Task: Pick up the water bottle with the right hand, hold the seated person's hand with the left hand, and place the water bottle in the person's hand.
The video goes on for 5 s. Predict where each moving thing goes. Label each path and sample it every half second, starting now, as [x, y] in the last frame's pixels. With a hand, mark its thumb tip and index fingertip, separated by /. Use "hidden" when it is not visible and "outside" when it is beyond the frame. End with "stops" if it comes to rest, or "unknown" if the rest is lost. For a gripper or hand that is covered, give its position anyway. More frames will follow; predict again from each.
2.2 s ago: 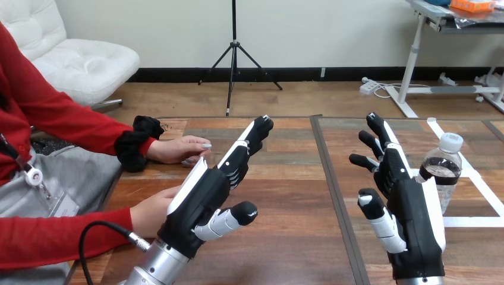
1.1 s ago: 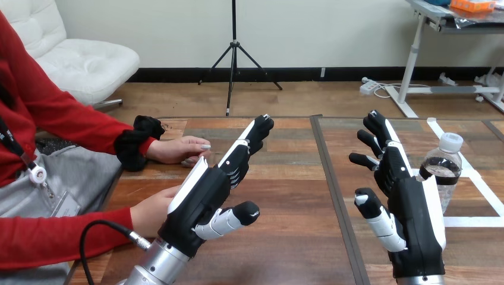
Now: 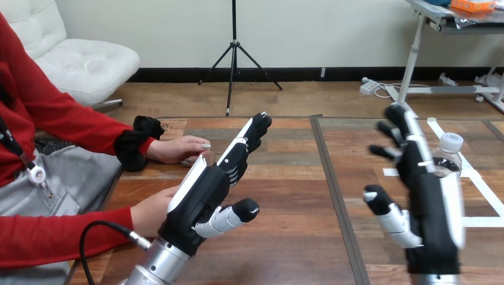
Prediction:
left robot hand: [254, 208]/[267, 116] [255, 206]/[267, 115] [256, 205]/[268, 115] [256, 205]/[269, 115] [257, 205]/[269, 115] [255, 204]/[268, 114] [254, 203]/[267, 114] [252, 203]/[267, 114] [250, 204]/[265, 114] [246, 203]/[260, 112] [243, 203]/[258, 111]
right robot hand: [369, 191]/[395, 106] [400, 185]/[442, 101] [424, 178]/[475, 101] [439, 171]/[488, 107] [455, 164]/[501, 113] [454, 162]/[503, 127] [448, 163]/[502, 144] [440, 166]/[496, 154] [431, 171]/[487, 160] [431, 172]/[483, 166] [427, 171]/[478, 168]
human hand, with black wrist scrunchie on the right: [209, 146]/[207, 155] [209, 146]/[207, 155] [209, 146]/[207, 155] [208, 146]/[206, 155] [208, 146]/[206, 155] [174, 166]/[181, 171] [131, 190]/[151, 190] [121, 198]/[140, 195] [136, 191]/[146, 188] [155, 175]/[160, 176] [149, 179]/[154, 181]

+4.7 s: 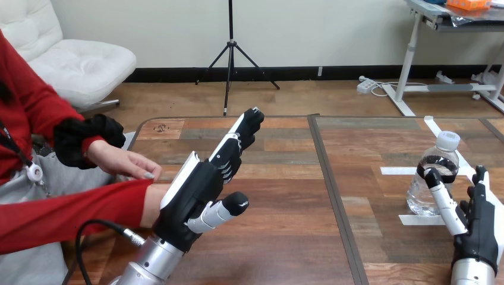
clear water bottle with white cap: [438, 176] [438, 176] [438, 176] [436, 175] [434, 174] [430, 173] [427, 172] stops
left robot hand: [244, 202]/[258, 111] [243, 203]/[257, 110] [241, 205]/[257, 109] [240, 206]/[256, 109] [239, 207]/[255, 108] [235, 206]/[250, 106] [231, 206]/[245, 104] [227, 206]/[243, 101] [223, 208]/[240, 98] [217, 212]/[234, 98] [211, 215]/[230, 95]
right robot hand: [429, 172]/[480, 168] [425, 170]/[476, 168] [415, 168]/[465, 167] [413, 165]/[463, 164] [411, 161]/[460, 162] [407, 160]/[455, 161] [403, 158]/[453, 159] [404, 156]/[452, 156] [405, 155]/[453, 155] [404, 161]/[460, 157] [411, 169]/[458, 160]
human hand, with black wrist scrunchie on the right: [153, 176]/[157, 177] [146, 181]/[152, 184] [164, 172]/[171, 168] [183, 158]/[186, 162] [202, 145]/[201, 155] [205, 144]/[203, 154] [204, 145]/[202, 154] stops
human hand, with silver ring on the left: [194, 187]/[195, 202] [191, 190]/[193, 204] [189, 188]/[191, 202] [189, 190]/[191, 203] [188, 191]/[190, 204] [188, 193]/[188, 206] [187, 194]/[187, 208] [186, 196]/[185, 210] [185, 197]/[184, 211] [186, 199]/[184, 213] [191, 200]/[185, 214]

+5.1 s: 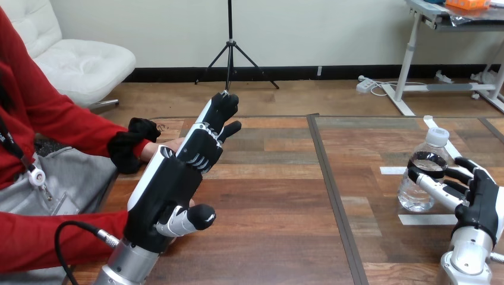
clear water bottle with white cap: [425, 171] [421, 172] [421, 174] [425, 175] [428, 176] [422, 174] [407, 165] [386, 155] [368, 149] [356, 147] [344, 149]
left robot hand: [210, 216]/[229, 94] [210, 217]/[231, 89] [213, 218]/[235, 80] [215, 220]/[240, 77] [214, 224]/[244, 77] [213, 219]/[241, 76] [221, 217]/[249, 80] [226, 214]/[251, 78] [232, 211]/[251, 75] [236, 201]/[243, 72] [226, 186]/[216, 62]
right robot hand: [412, 171]/[458, 161] [409, 170]/[443, 166] [411, 168]/[441, 171] [418, 168]/[446, 174] [421, 168]/[448, 176] [414, 168]/[443, 173] [398, 161]/[427, 161] [377, 153]/[407, 149] [358, 148]/[389, 142] [346, 149]/[376, 140] [334, 152]/[364, 140]
human hand, with silver ring on the left: [192, 201]/[185, 214] [189, 200]/[185, 214] [189, 199]/[186, 213] [190, 198]/[187, 212] [191, 197]/[187, 211] [191, 196]/[188, 210] [193, 194]/[190, 209] [194, 194]/[191, 208] stops

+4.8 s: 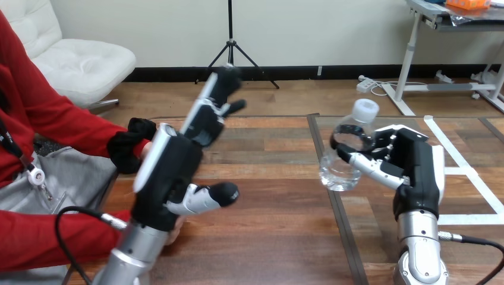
clear water bottle with white cap: [350, 146] [335, 154] [320, 161] [306, 170] [295, 177] stops
left robot hand: [234, 193]/[231, 68] [215, 177]/[194, 54] [195, 161]/[158, 41] [177, 150]/[136, 35] [165, 149]/[129, 34] [163, 160]/[141, 47] [165, 174]/[156, 72] [167, 187]/[165, 97] [164, 200]/[168, 117] [153, 211]/[159, 130] [142, 229]/[153, 152]
right robot hand: [339, 149]/[370, 138] [325, 158]/[354, 144] [311, 167]/[338, 151] [297, 177]/[323, 156] [286, 184]/[313, 161] [281, 187]/[310, 163] [281, 188]/[309, 164] [281, 187]/[310, 162] stops

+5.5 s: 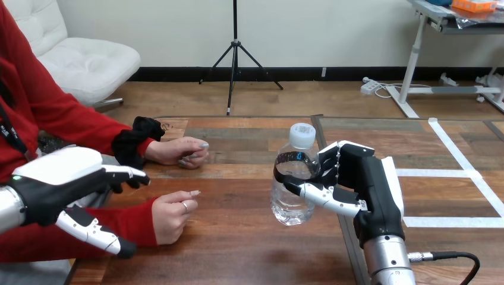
clear water bottle with white cap: [295, 176] [300, 172] [302, 169] [304, 168] [305, 168] [306, 168] [307, 168] [308, 167] [308, 166] [309, 162] [310, 156]
left robot hand: [131, 252]/[148, 180] [130, 258]/[145, 188] [138, 253]/[149, 183] [146, 247]/[154, 176] [149, 248]/[155, 180] [151, 248]/[157, 184] [152, 251]/[157, 187] [151, 254]/[155, 190] [150, 258]/[154, 193] [151, 254]/[154, 194] [152, 249]/[156, 193]
right robot hand: [286, 183]/[315, 158] [290, 180]/[320, 156] [293, 177]/[323, 154] [295, 175]/[325, 152] [296, 175]/[326, 152] [297, 175]/[326, 152] [298, 175]/[327, 151] [299, 174]/[328, 151] [300, 173]/[330, 150] [301, 169]/[330, 145] [302, 164]/[332, 139]
human hand, with silver ring on the left: [199, 193]/[194, 206] [200, 193]/[195, 207] [204, 195]/[198, 209] [208, 198]/[201, 211] [211, 201]/[203, 213] [214, 203]/[205, 215] stops

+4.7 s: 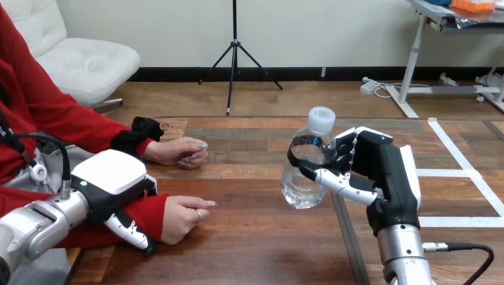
clear water bottle with white cap: [309, 159] [310, 154] [309, 155] [308, 153] [307, 151] [306, 150] [302, 147] [299, 144] [291, 142] [282, 149] [278, 157]
left robot hand: [152, 251]/[154, 194] [153, 247]/[157, 193] [153, 245]/[163, 191] [153, 244]/[163, 191] [153, 243]/[164, 191] [153, 242]/[164, 191] [154, 246]/[164, 193] [154, 250]/[165, 195] [161, 255]/[170, 198] [167, 255]/[176, 198] [174, 244]/[183, 188]
right robot hand: [302, 166]/[331, 142] [302, 162]/[332, 137] [300, 163]/[331, 138] [299, 161]/[330, 136] [298, 160]/[329, 134] [298, 158]/[328, 132] [294, 155]/[324, 130] [291, 152]/[320, 128] [282, 150]/[311, 126] [273, 154]/[302, 132] [269, 162]/[297, 142]
human hand, with silver ring on the left: [216, 203]/[207, 215] [218, 203]/[209, 215] [220, 203]/[210, 215] [219, 203]/[210, 215] [219, 203]/[210, 215] [219, 203]/[210, 215] [219, 202]/[217, 215] [219, 201]/[223, 214] [220, 195]/[240, 224] [224, 187]/[252, 230] [227, 174]/[259, 219]

